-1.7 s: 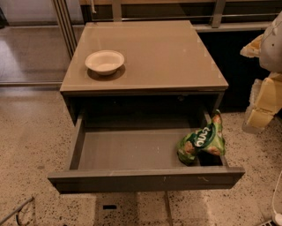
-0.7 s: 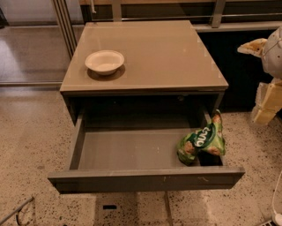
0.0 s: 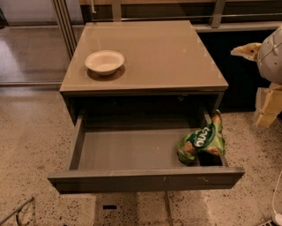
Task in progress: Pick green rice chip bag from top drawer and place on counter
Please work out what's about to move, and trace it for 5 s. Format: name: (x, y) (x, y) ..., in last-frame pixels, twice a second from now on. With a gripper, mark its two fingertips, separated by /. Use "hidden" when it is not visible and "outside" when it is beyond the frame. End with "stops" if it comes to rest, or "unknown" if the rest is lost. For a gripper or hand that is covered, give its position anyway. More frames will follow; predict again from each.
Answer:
robot gripper with yellow fingers: (231, 53)/(257, 128) (225, 54)/(260, 127) (219, 55)/(262, 125) (215, 59)/(265, 124) (215, 67)/(267, 125) (211, 77)/(263, 126) (209, 87)/(260, 132) (205, 97)/(256, 139) (200, 105)/(251, 147) (197, 116)/(236, 147) (197, 122)/(226, 145)

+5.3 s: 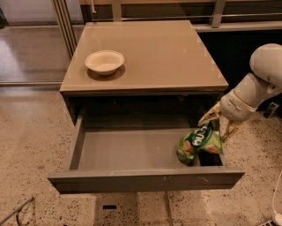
green rice chip bag: (200, 140) (198, 140) (201, 139) (202, 129) (206, 111) (211, 93) (216, 79) (209, 69) (201, 60) (193, 51) (184, 49)
robot gripper with yellow fingers: (198, 124)/(221, 142) (202, 127)/(217, 138) (207, 127)/(216, 133) (208, 116)/(218, 123) (213, 98)/(223, 105) (219, 79)/(230, 86) (225, 63)/(238, 70) (219, 52)/(230, 61) (211, 44)/(222, 53) (202, 38)/(212, 45) (193, 36)/(201, 44)

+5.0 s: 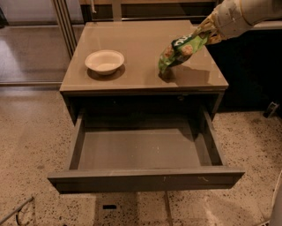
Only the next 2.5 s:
green rice chip bag: (184, 49) (174, 53) (167, 56) (162, 57) stops
robot gripper with yellow fingers: (193, 36)/(201, 44) (183, 41)/(191, 48) (177, 46)/(185, 52) (173, 51)/(180, 57) (171, 53)/(179, 59) (171, 53)/(180, 60)

